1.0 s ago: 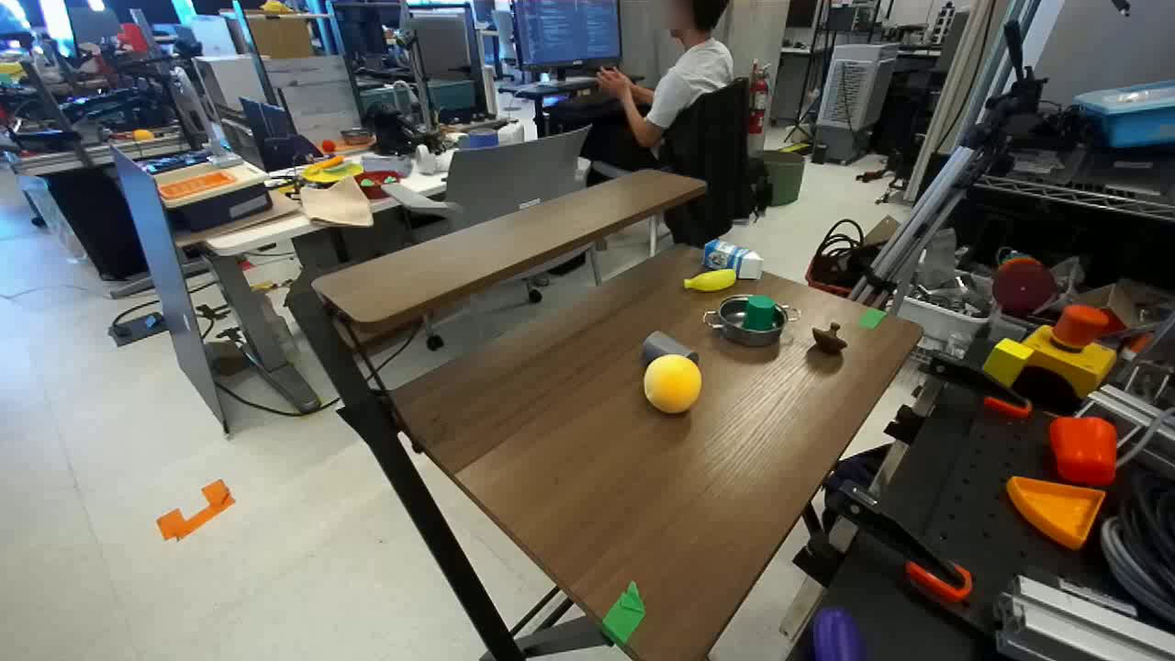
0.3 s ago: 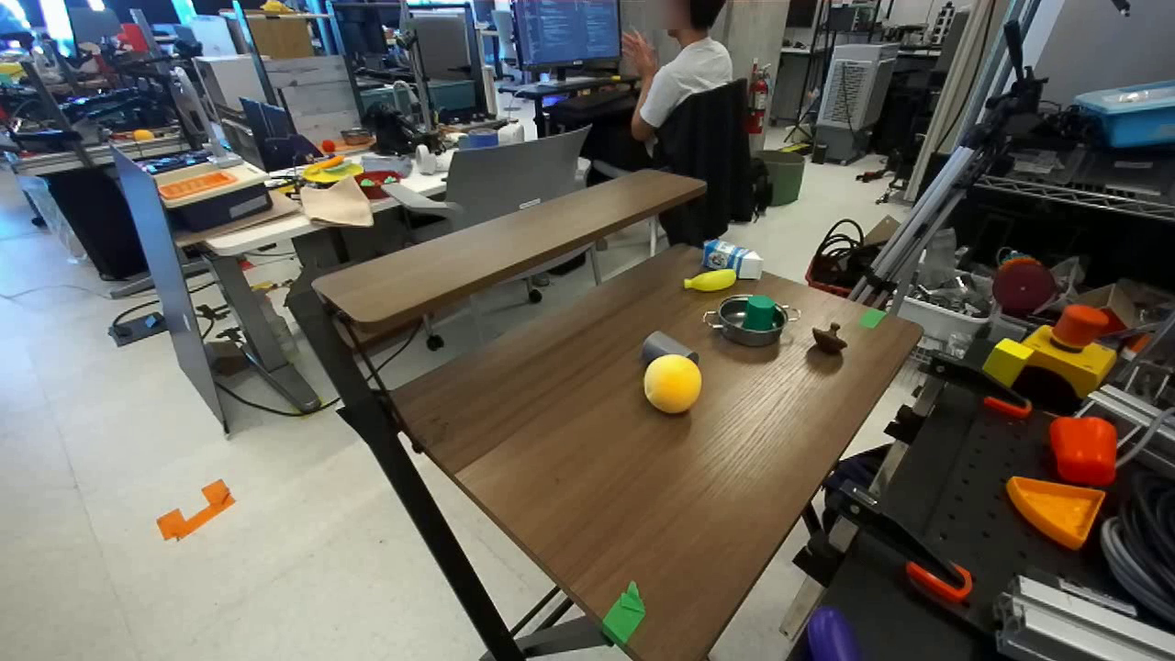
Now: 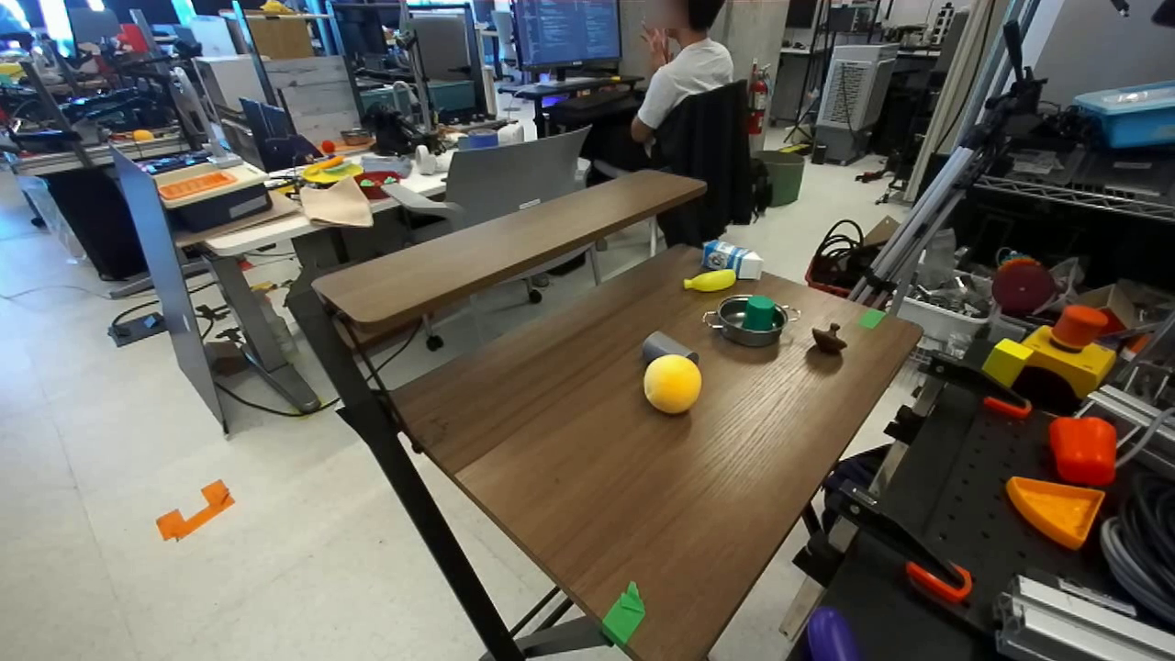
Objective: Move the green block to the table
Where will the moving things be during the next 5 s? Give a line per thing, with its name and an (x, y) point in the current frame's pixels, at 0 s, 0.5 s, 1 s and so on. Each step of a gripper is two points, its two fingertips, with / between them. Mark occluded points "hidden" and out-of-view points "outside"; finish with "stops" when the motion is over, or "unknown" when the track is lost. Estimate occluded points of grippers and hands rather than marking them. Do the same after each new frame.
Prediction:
green cylindrical block: (758, 314) (758, 314) (758, 314) (758, 314) (758, 314) (758, 314) (758, 314) (758, 314) (758, 314) (746, 311) (736, 306)
gripper: (1173, 22)/outside (1040, 68)/(945, 25) (917, 144)/(828, 112) (871, 190)/(794, 162) (841, 239)/(776, 211) (825, 277)/(767, 251) (802, 301)/(749, 275) (777, 306)/(726, 280) (771, 313)/(721, 287) (759, 313)/(726, 294) (751, 308)/(728, 295)

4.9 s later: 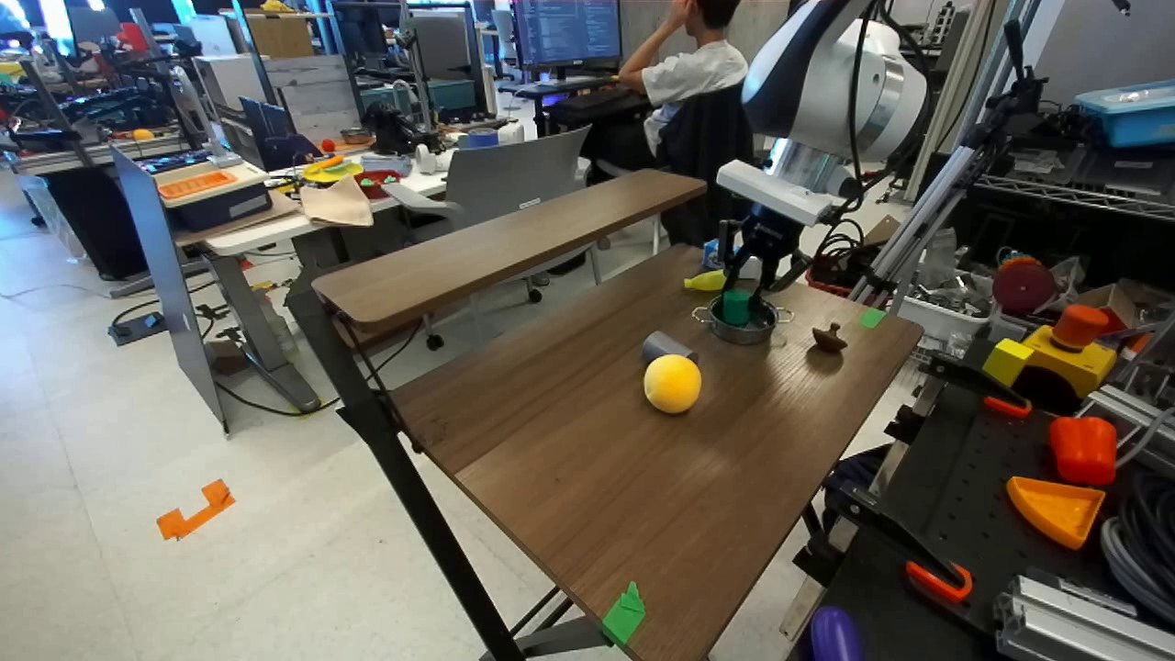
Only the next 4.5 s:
green cylindrical block: (736, 308) (735, 298) (735, 287) (753, 314) (783, 366) (781, 385) (767, 391) stops
gripper: (751, 308)/(728, 295) (744, 300)/(720, 287) (743, 270)/(714, 257) (775, 319)/(739, 312) (804, 366)/(767, 364) (807, 385)/(770, 386) (785, 384)/(749, 384) (791, 374)/(728, 375) (793, 346)/(718, 345) unknown

